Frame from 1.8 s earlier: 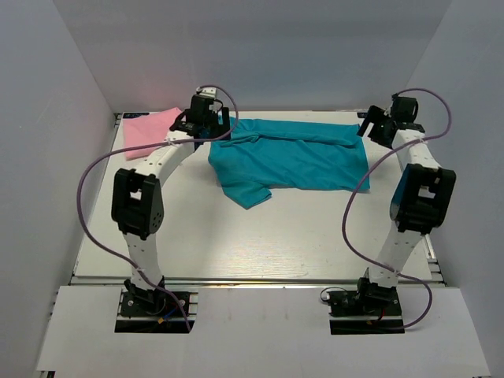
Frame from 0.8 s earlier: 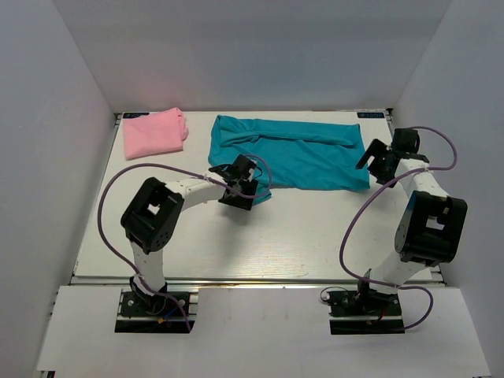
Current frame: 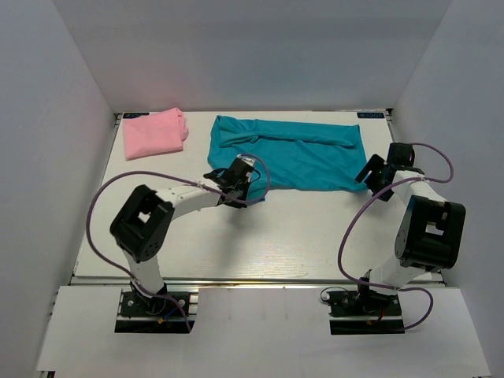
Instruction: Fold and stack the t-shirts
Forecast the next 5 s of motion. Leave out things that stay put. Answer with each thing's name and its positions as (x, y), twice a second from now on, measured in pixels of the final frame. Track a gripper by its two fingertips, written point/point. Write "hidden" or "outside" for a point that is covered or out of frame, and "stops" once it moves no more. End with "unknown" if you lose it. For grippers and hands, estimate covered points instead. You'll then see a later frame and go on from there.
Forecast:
teal t-shirt: (285, 157) (281, 162) (280, 165) (278, 177) (280, 184) (282, 178) (283, 173) (284, 170) stops
robot's left gripper: (240, 203)/(240, 203) (241, 212)/(241, 212) (242, 213)/(242, 213) (237, 222)/(237, 222) (234, 226)/(234, 226) (241, 182)/(241, 182) (237, 160)/(237, 160) (240, 153)/(240, 153) (242, 147)/(243, 148) (222, 124)/(243, 132) (223, 161)/(244, 166)
robot's right gripper: (357, 182)/(373, 194) (354, 192)/(364, 199) (354, 193)/(365, 201) (358, 200)/(358, 200) (360, 214)/(360, 214) (366, 187)/(366, 187) (365, 174)/(365, 174) (365, 163)/(365, 163) (361, 167)/(362, 168) (356, 146)/(375, 156) (335, 146)/(355, 154)

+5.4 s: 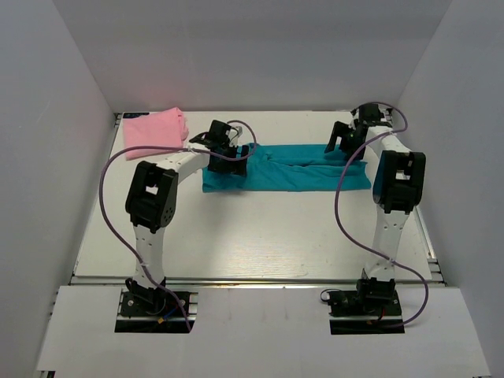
teal t-shirt: (283, 168) (284, 179) (277, 194) (270, 195) stops
robot's left gripper: (224, 172)/(245, 175) (232, 142)/(251, 144) (263, 134)/(277, 134) (265, 132)/(280, 131) (250, 116)/(269, 117) (209, 139)/(233, 139) (196, 185)/(220, 184) (204, 201)/(226, 200) (212, 211)/(234, 211) (215, 214)/(236, 216) (223, 221)/(243, 224)
robot's right gripper: (326, 152)/(344, 159) (317, 201)/(336, 208) (271, 250)/(286, 250) (251, 244)/(267, 238) (258, 226)/(281, 221) (255, 233)/(277, 226) (262, 234)/(284, 227) (271, 239)/(294, 235) (270, 240)/(292, 231) (281, 247)/(305, 241) (280, 252)/(304, 246)

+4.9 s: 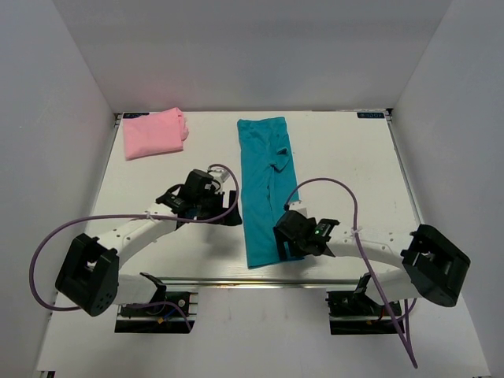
teal t-shirt: (271, 193) (270, 191) (270, 191) (270, 190) (269, 184) (267, 171) (268, 164) (269, 153) (269, 148) stops
robot's left gripper: (220, 219)/(241, 222) (230, 245)/(250, 251) (239, 257)/(254, 263) (248, 261)/(248, 261) (256, 235)/(256, 235) (247, 196)/(247, 196) (244, 171)/(244, 171) (248, 153)/(248, 153) (243, 154)/(243, 154) (245, 144)/(249, 143) (219, 134)/(238, 128)
robot's right gripper: (282, 253)/(305, 247) (276, 248)/(300, 245) (290, 252)/(312, 251) (296, 252)/(296, 252) (292, 236)/(292, 236) (292, 194)/(292, 194) (291, 172)/(291, 172) (295, 160)/(295, 160) (291, 156)/(291, 156) (284, 148)/(289, 150) (285, 125)/(299, 136)

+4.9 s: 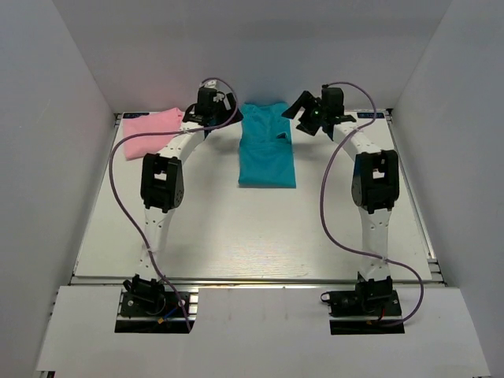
teal t-shirt: (266, 146) (266, 146) (266, 146) (266, 146) (268, 158) (270, 185) (271, 200) (272, 202) (274, 200) (271, 193) (268, 188)
robot's left gripper: (224, 123)/(242, 117) (227, 157)/(247, 155) (230, 180)/(248, 181) (236, 182)/(245, 183) (244, 188)/(244, 188) (248, 226)/(248, 226) (252, 202)/(252, 202) (252, 197)/(252, 197) (256, 187)/(256, 187) (248, 178)/(248, 178) (243, 173)/(243, 173)
robot's right gripper: (282, 115)/(296, 127) (287, 151)/(303, 160) (288, 177)/(305, 182) (286, 183)/(297, 186) (289, 192)/(289, 192) (301, 230)/(301, 230) (309, 202)/(309, 202) (306, 199)/(306, 199) (305, 188)/(305, 188) (301, 178)/(301, 178) (294, 166)/(294, 166)

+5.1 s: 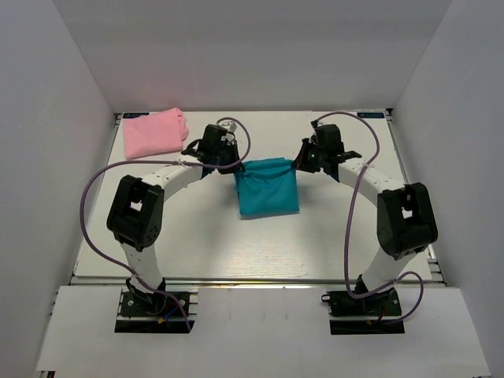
teal t-shirt: (268, 187) (267, 178) (267, 177) (266, 177) (265, 176) (265, 175) (265, 175) (267, 174) (270, 172) (250, 157) (219, 127)
robot's left gripper: (244, 169)/(244, 169) (228, 142)/(247, 138) (237, 144)/(256, 143) (243, 170)/(259, 171) (234, 173)/(250, 172) (229, 158)/(247, 158) (223, 174)/(242, 173) (239, 174)/(249, 173) (250, 173)/(250, 173) (237, 139)/(237, 139) (211, 112)/(211, 112)
robot's right gripper: (293, 165)/(293, 165) (277, 140)/(292, 143) (278, 141)/(295, 144) (267, 149)/(281, 152) (261, 153)/(271, 159) (272, 155)/(286, 160) (282, 151)/(299, 154) (294, 157)/(313, 161) (305, 163)/(326, 167) (318, 172)/(342, 176) (328, 171)/(353, 177)

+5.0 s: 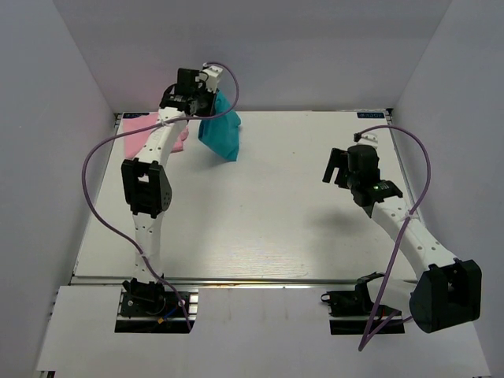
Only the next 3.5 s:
teal t-shirt: (220, 128) (195, 122) (171, 117) (163, 122) (158, 127) stops
robot's left gripper: (214, 112)/(214, 112) (179, 108)/(179, 108) (157, 102)/(157, 102) (145, 115)/(145, 115) (122, 116)/(143, 113) (123, 120)/(145, 114) (202, 145)/(225, 145) (220, 173)/(245, 176)
robot's right gripper: (328, 172)/(353, 177) (325, 164)/(350, 169) (319, 164)/(343, 168) (315, 159)/(339, 163) (314, 161)/(338, 165) (314, 162)/(338, 165) (315, 177)/(338, 181) (317, 190)/(341, 193)

